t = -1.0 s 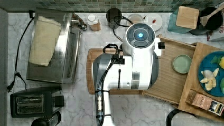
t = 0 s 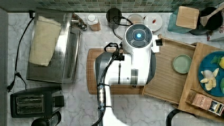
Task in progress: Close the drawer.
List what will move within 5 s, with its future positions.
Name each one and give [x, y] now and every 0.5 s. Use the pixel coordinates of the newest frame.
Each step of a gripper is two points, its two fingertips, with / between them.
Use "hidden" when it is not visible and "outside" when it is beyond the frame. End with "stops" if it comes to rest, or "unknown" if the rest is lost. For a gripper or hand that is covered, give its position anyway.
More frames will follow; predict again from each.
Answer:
wooden drawer with black handle: [169, 70] [169, 70] [169, 70] [169, 70] [169, 70] [169, 70] [172, 71] [177, 72] [188, 75] [200, 79] [204, 80]
small green bowl: [182, 64] [182, 64] [182, 64] [182, 64] [182, 64] [182, 64] [185, 65] [189, 66] hidden hidden hidden
gripper: [133, 55]/[130, 53] [132, 51]/[129, 50] [134, 49]/[131, 48] [132, 52]/[130, 51] [133, 54]/[130, 53] [137, 53]/[134, 52] [144, 54]/[141, 54] [150, 57]/[147, 56] [160, 60]/[157, 59] [175, 64]/[172, 64] [179, 65]/[176, 64]

